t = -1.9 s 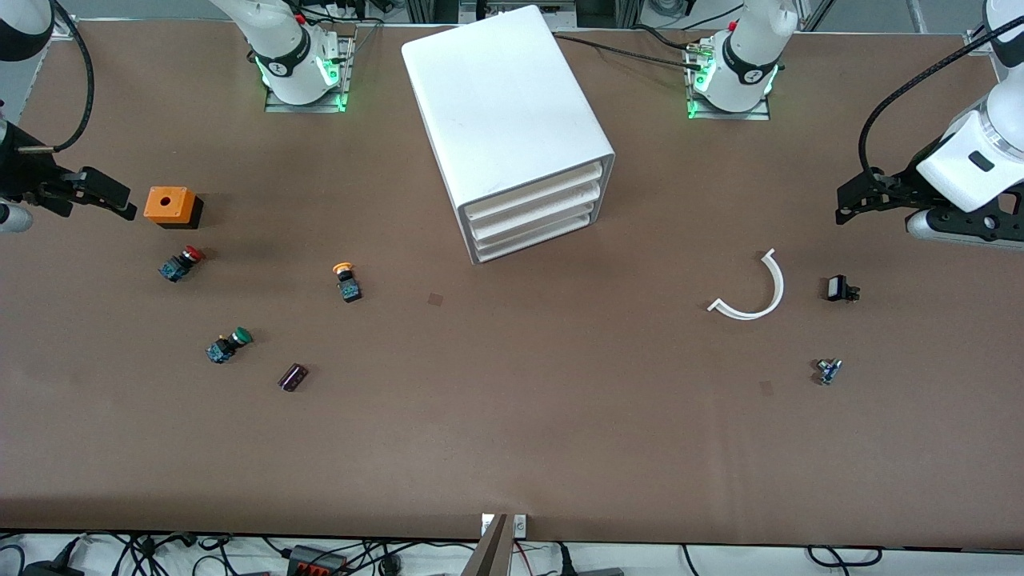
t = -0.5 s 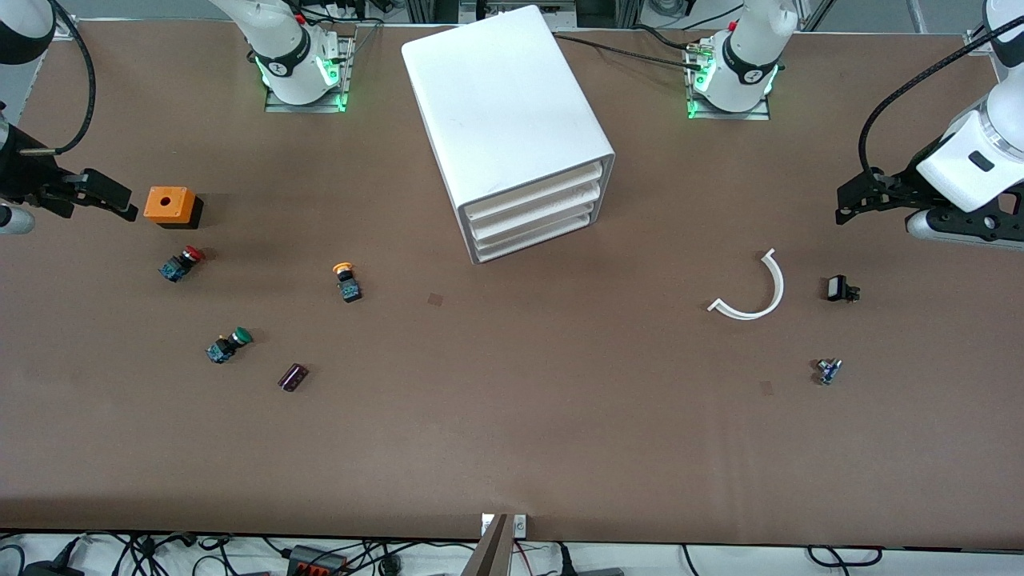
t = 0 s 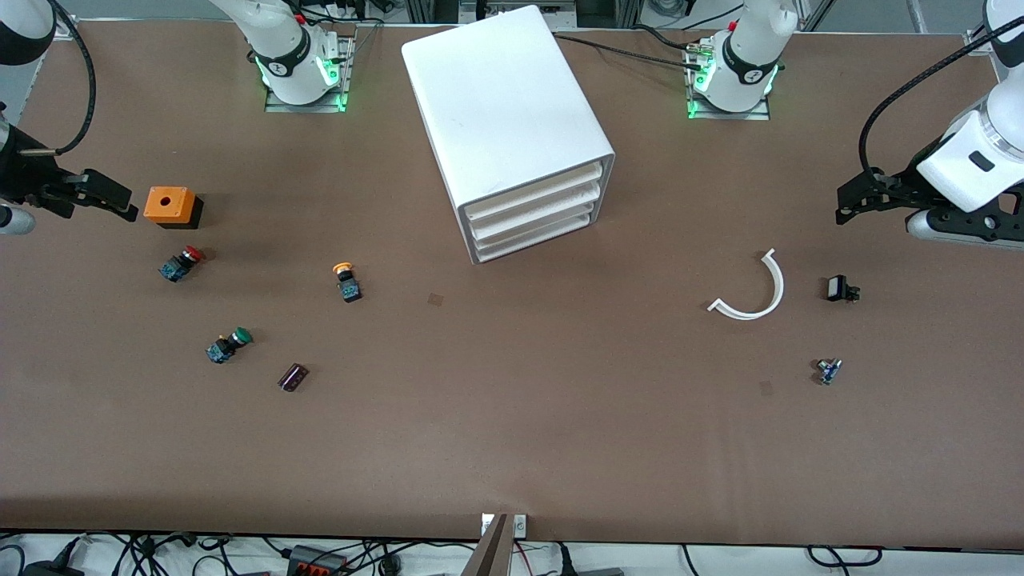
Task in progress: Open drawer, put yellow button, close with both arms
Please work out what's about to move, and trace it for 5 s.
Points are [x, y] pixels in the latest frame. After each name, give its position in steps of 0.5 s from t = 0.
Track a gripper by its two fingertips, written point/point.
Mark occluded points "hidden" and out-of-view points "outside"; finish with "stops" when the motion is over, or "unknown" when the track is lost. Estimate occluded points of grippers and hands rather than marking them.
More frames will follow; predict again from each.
white drawer: [515, 138] [515, 138] [515, 138] [515, 138] [515, 138] [515, 138] [515, 138] [515, 138] [515, 138] [515, 138] [530, 177]
robot's left gripper: [839, 219]/[903, 227] [839, 219]/[903, 227] [839, 219]/[903, 227] [801, 193]/[861, 205] [700, 167]/[738, 193] [593, 199]/[616, 229] [571, 199]/[590, 227] [564, 188]/[575, 206] [558, 179]/[565, 192] [560, 181]/[562, 186] [577, 218]/[580, 224]
robot's right gripper: [73, 213]/[132, 216] [73, 213]/[132, 216] [74, 213]/[133, 216] [75, 213]/[134, 216] [78, 214]/[137, 217] [122, 231]/[178, 230] [230, 275]/[278, 269] [290, 302]/[334, 292] [321, 300]/[362, 290] [333, 296]/[373, 285] [331, 293]/[369, 283]

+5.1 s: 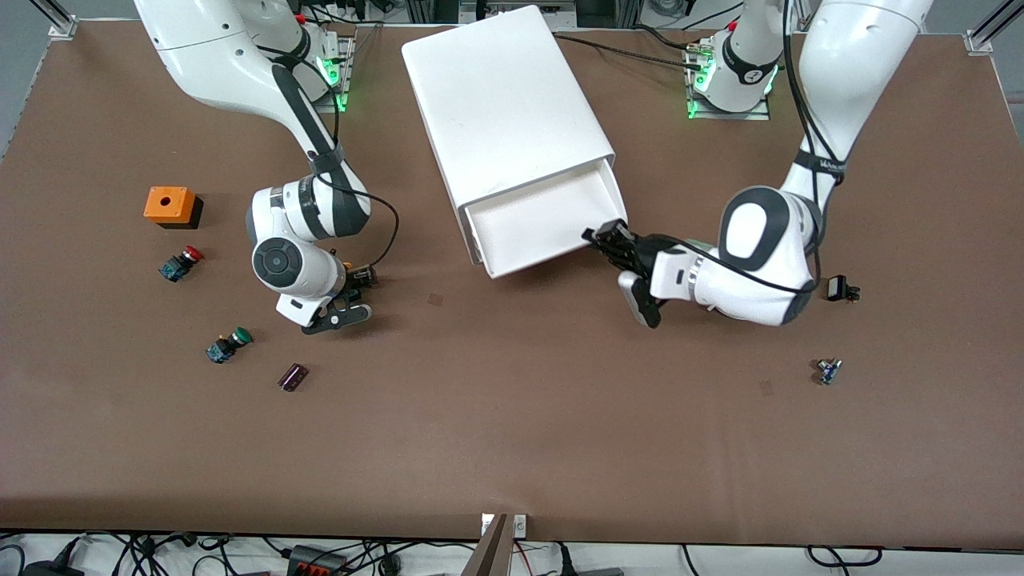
yellow push button: hidden [347, 283] [322, 290] [365, 264] [433, 235] [505, 237] [540, 242] [546, 239] stops
white drawer: [534, 190] [546, 219] stops
robot's left gripper: [583, 234]/[586, 240] [596, 266]/[601, 275] [627, 266]/[650, 294] [690, 267]/[734, 291] [789, 298]/[851, 318] [826, 297]/[891, 304] [813, 273]/[878, 279] [810, 256]/[874, 260] stops
robot's right gripper: [334, 292]/[366, 284] [335, 304]/[353, 299] [308, 307]/[330, 306] [348, 278]/[368, 286] [416, 241]/[433, 255] [487, 246]/[498, 265] [527, 238]/[535, 258] [532, 236]/[537, 256] [534, 231]/[539, 251] [527, 216]/[536, 258] [458, 229]/[470, 278]

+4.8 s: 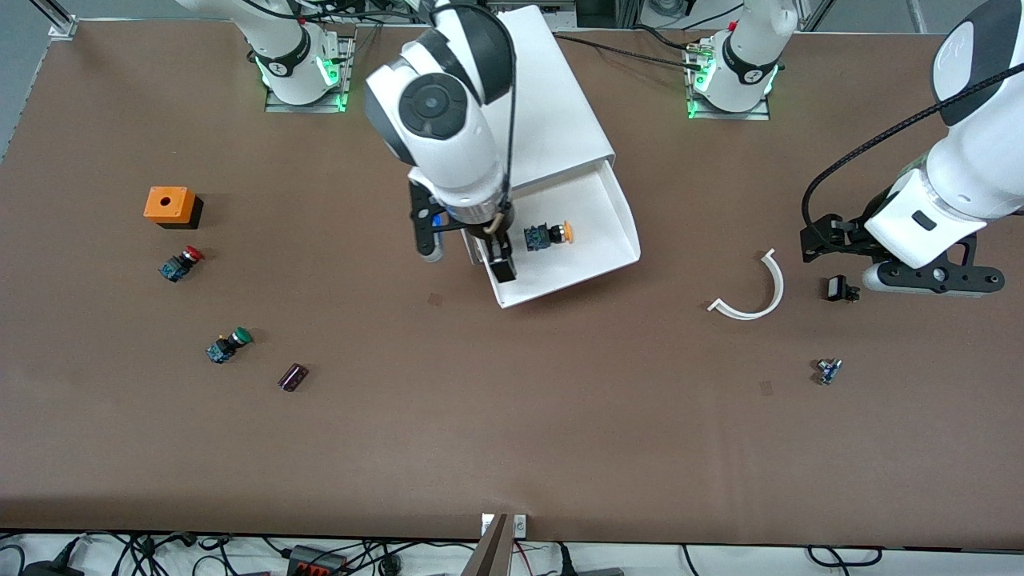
white drawer: [546, 219] [546, 219] [546, 219] [546, 219] [546, 219] [544, 217] [543, 214] [541, 210] [533, 188] [524, 163] [517, 142]
robot's left gripper: [806, 256]/[870, 260] [806, 256]/[870, 260] [806, 257]/[870, 260] [789, 256]/[851, 255] [694, 265]/[751, 257] [610, 316]/[660, 310] [573, 317]/[619, 307] [546, 294]/[591, 281] [535, 253]/[580, 239] [521, 222]/[566, 210] [519, 209]/[564, 198]
robot's right gripper: [502, 224]/[511, 272] [384, 239]/[402, 289] [269, 270]/[302, 312] [180, 289]/[221, 321] [126, 280]/[175, 303] [32, 266]/[89, 280] [10, 254]/[73, 264] [23, 237]/[85, 246] [27, 237]/[91, 246] [24, 234]/[89, 243] [45, 220]/[106, 228]

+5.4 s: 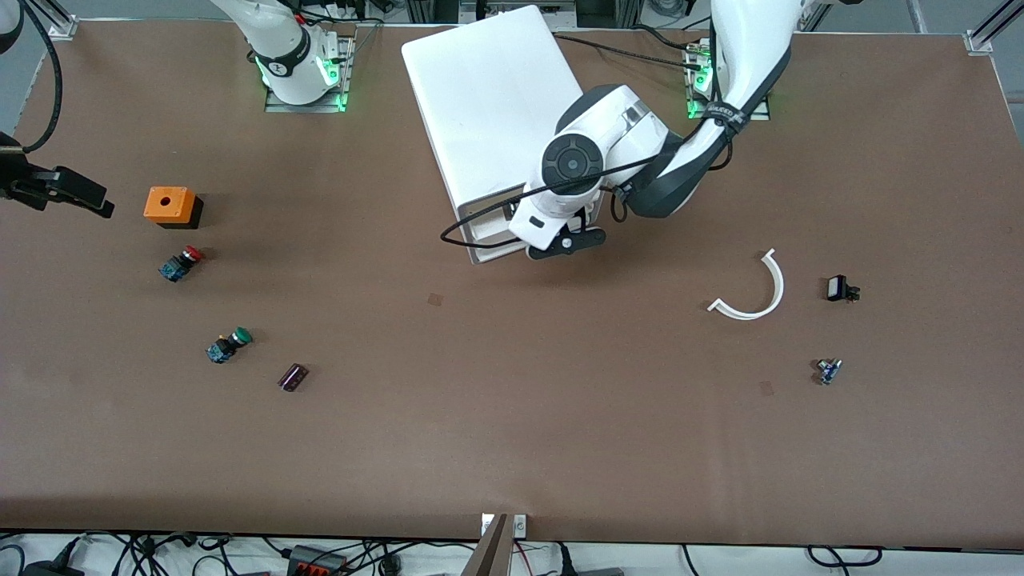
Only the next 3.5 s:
robot's left gripper: [522, 213]/[567, 201] [579, 263]/[628, 253] [686, 292]/[743, 292] [790, 256]/[854, 265] [837, 212]/[901, 218] [833, 211]/[896, 216] stops

